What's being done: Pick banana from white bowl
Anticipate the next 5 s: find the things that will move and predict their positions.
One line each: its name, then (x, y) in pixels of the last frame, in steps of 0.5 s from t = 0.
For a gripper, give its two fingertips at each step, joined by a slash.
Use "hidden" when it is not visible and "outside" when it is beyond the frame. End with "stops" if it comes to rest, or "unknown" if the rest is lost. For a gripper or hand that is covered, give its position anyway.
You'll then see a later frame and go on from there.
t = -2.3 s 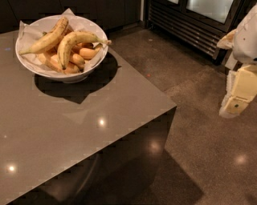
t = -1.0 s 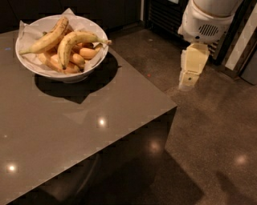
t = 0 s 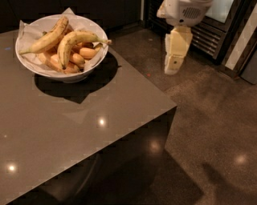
robot gripper: (170, 72)/(159, 15) (158, 61)/(142, 6) (155, 58)/(139, 2) (145, 53)/(129, 1) (135, 48)/(120, 1) (126, 44)/(110, 0) (113, 41)/(94, 0) (101, 40)/(80, 1) (93, 39)/(75, 7) (88, 39)/(75, 14) (88, 43)/(76, 20)

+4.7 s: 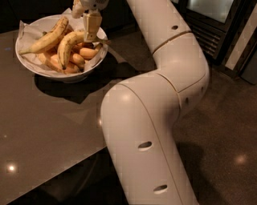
curved yellow banana: (75, 43) (75, 43) (75, 43) (75, 45) (75, 46) (75, 47) (76, 46) (76, 43) (77, 42) (77, 37) (80, 35)
robot gripper: (88, 40)/(76, 16) (88, 44)/(77, 21) (89, 46)/(78, 25) (89, 48)/(79, 28) (89, 49)/(81, 32) (88, 50)/(81, 34) (87, 47)/(81, 33) (86, 44)/(80, 31) (86, 43)/(80, 30) (87, 38)/(81, 24) (91, 37)/(86, 21)

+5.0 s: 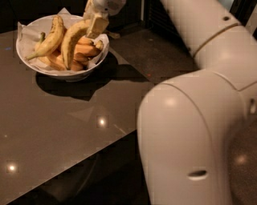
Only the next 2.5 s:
curved yellow banana: (80, 35) (76, 41) (76, 40) (81, 45) (82, 53) (82, 56)
robot gripper: (91, 37)/(86, 21) (88, 43)/(84, 27) (89, 43)/(84, 26) (92, 47)/(87, 30) (92, 55)/(87, 38) (95, 58)/(89, 40)

